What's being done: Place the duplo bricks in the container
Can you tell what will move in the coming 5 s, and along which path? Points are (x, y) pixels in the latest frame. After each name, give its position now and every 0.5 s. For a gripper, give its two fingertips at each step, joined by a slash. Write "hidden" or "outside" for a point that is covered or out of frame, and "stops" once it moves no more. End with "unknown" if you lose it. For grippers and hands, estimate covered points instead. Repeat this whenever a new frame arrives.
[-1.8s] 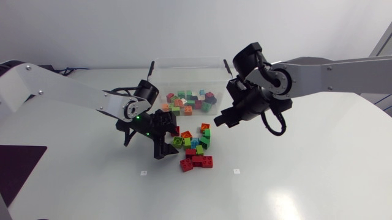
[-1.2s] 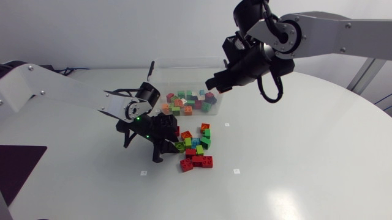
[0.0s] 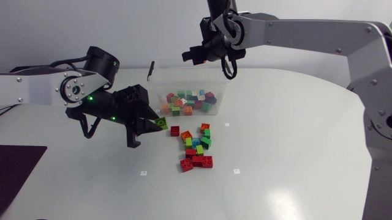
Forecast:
orange duplo brick: (202, 60) (202, 74) (202, 88) (202, 99) (202, 99) hidden hidden (202, 99) stops
lime green duplo brick: (161, 123) (167, 106) (174, 89) (177, 82) (171, 102) stops
orange duplo brick: (205, 128) (205, 128) (205, 128) (205, 128) (205, 128) (205, 128) (208, 128) (216, 128) (228, 100) (230, 69) (217, 53)
robot's left gripper: (160, 123)/(161, 132) (162, 80)/(166, 87) (172, 63)/(177, 68) (172, 56)/(184, 67) (152, 55)/(167, 75) (144, 86)/(154, 110) (145, 98)/(152, 124) (150, 108)/(155, 133) (165, 124)/(168, 146) (176, 126)/(177, 145) (174, 135)/(174, 142)
robot's right gripper: (194, 62)/(204, 60) (193, 61)/(216, 56) (214, 95)/(239, 87) (210, 127)/(232, 117) (194, 128)/(216, 120) (194, 129)/(214, 124) (201, 131)/(215, 128) (213, 131)/(221, 129) (225, 101)/(235, 100) (225, 73)/(235, 73) (212, 54)/(221, 54)

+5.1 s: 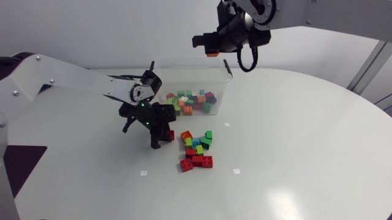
orange duplo brick: (213, 53) (203, 56) (202, 90) (201, 110) stops
red duplo brick: (170, 135) (156, 111) (158, 79) (167, 58) (176, 56) (178, 86) (178, 98) stops
green duplo brick: (208, 135) (208, 135) (208, 135) (208, 135) (208, 135) (208, 135) (210, 135) (213, 135) (217, 136) (228, 115) (229, 94)
robot's left gripper: (170, 136)/(170, 143) (155, 112)/(156, 120) (155, 97)/(157, 105) (166, 60)/(171, 66) (174, 57)/(180, 63) (157, 53)/(173, 66) (141, 69)/(157, 88) (145, 103)/(157, 125) (164, 130)/(171, 152) (177, 124)/(183, 144) (185, 123)/(191, 143)
robot's right gripper: (207, 54)/(216, 54) (199, 58)/(207, 58) (194, 64)/(214, 63) (207, 71)/(233, 68) (210, 108)/(233, 103) (202, 134)/(223, 127) (201, 137)/(219, 131) (206, 140)/(219, 136) (211, 142)/(218, 139) (224, 118)/(232, 117) (225, 96)/(233, 94)

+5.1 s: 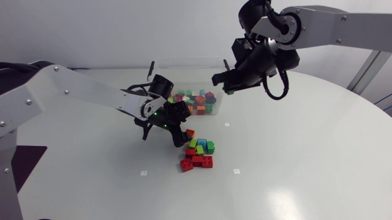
green duplo brick: (229, 90) (231, 87) (232, 83) (233, 80) (226, 75) (219, 79) (214, 95) (213, 98) (213, 98) hidden hidden
orange duplo brick: (189, 134) (189, 134) (189, 134) (189, 134) (186, 138) (181, 125) (171, 89) (171, 65) (170, 92) hidden hidden
robot's left gripper: (186, 123)/(192, 142) (185, 134)/(188, 148) (182, 127)/(186, 144) (187, 129)/(186, 149) (191, 136)/(190, 146) (177, 132)/(176, 140) (168, 93)/(170, 101) (171, 57)/(175, 63) (163, 54)/(175, 68) (135, 44)/(153, 66) (152, 106)/(159, 134)
robot's right gripper: (225, 94)/(233, 93) (226, 92)/(235, 90) (229, 88)/(238, 87) (229, 86)/(238, 85) (223, 73)/(231, 72) (214, 64)/(222, 63) (209, 72)/(228, 70) (214, 107)/(237, 102) (206, 138)/(227, 130) (204, 152)/(220, 145) (213, 149)/(225, 144)

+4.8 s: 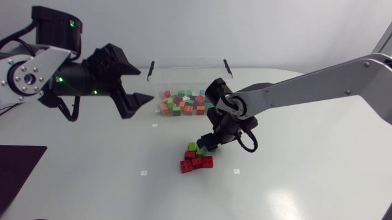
green duplo brick: (212, 147) (221, 143) (230, 139) (232, 139) hidden hidden hidden hidden hidden hidden (210, 98)
red duplo brick: (186, 166) (186, 166) (186, 166) (186, 166) (186, 166) (186, 168) (186, 169) (186, 170) (175, 140) (167, 106) (169, 73)
red duplo brick: (197, 163) (197, 163) (197, 163) (197, 163) (197, 163) (216, 165) (234, 168) (253, 171) stops
red duplo brick: (208, 162) (208, 162) (208, 162) (208, 162) (208, 162) (231, 159) (255, 156) (278, 153) stops
red duplo brick: (190, 155) (190, 155) (190, 155) (190, 155) (190, 155) (192, 146) (194, 136) (197, 127) stops
lime green duplo brick: (192, 147) (192, 147) (192, 147) (192, 147) (192, 147) (163, 158) (134, 168) (105, 179) stops
translucent blue duplo brick: (203, 145) (203, 145) (203, 144) (203, 144) (203, 144) (210, 139) (218, 133) (225, 127) stops
robot's left gripper: (142, 76)/(155, 102) (163, 133)/(166, 162) (173, 162)/(174, 189) (182, 153)/(185, 177) (182, 155)/(185, 179) (183, 154)/(186, 177) (186, 164)/(187, 174) (181, 170)/(182, 179) (170, 156)/(171, 165) (161, 106)/(164, 115) (164, 74)/(168, 81)
robot's right gripper: (209, 151)/(222, 146) (212, 146)/(221, 143) (226, 131)/(234, 129) (221, 136)/(238, 128) (227, 147)/(241, 135) (229, 145)/(234, 139) (234, 111)/(240, 105) (226, 100)/(233, 95) (211, 78)/(218, 74) (200, 76)/(214, 71) (207, 70)/(228, 62)

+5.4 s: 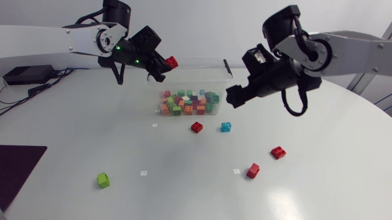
red duplo brick: (171, 63) (171, 67) (175, 95) (176, 100) stops
red duplo brick: (278, 153) (278, 153) (278, 153) (278, 153) (279, 149) (274, 127) (257, 102) (237, 84) (219, 72) (209, 83) (198, 93)
lime green duplo brick: (103, 180) (103, 180) (103, 180) (103, 180) (103, 180) (103, 180) (104, 178) (105, 167) (111, 152) (136, 115) (160, 79)
robot's left gripper: (167, 65)/(171, 71) (166, 60)/(175, 71) (141, 50)/(156, 67) (115, 93)/(125, 115) (99, 134)/(101, 160) (90, 166)/(91, 191) (103, 166)/(106, 188) (104, 174)/(106, 182) (111, 147)/(113, 155) (129, 99)/(133, 106) (162, 69)/(167, 75)
robot's right gripper: (226, 104)/(247, 95) (256, 138)/(278, 129) (270, 152)/(290, 144) (269, 159)/(286, 151) (276, 154)/(283, 150) (267, 132)/(274, 128) (249, 102)/(257, 98) (229, 84)/(237, 81) (211, 72)/(219, 69) (199, 75)/(216, 69) (217, 86)/(240, 77)

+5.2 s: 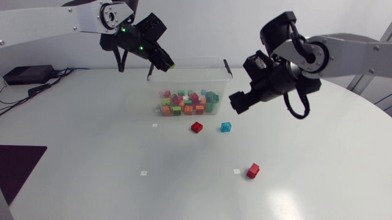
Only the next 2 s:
red duplo brick: (253, 171) (253, 171) (253, 171) (253, 170) (257, 154)
lime green duplo brick: (170, 64) (181, 103) (192, 105) stops
robot's left gripper: (168, 61)/(173, 67) (170, 57)/(182, 69) (158, 71)/(169, 90) (168, 100)/(176, 121) (182, 123)/(190, 141)
robot's right gripper: (231, 109)/(253, 98) (246, 158)/(264, 141) (249, 179)/(263, 160) (246, 182)/(255, 168) (253, 162)/(258, 155)

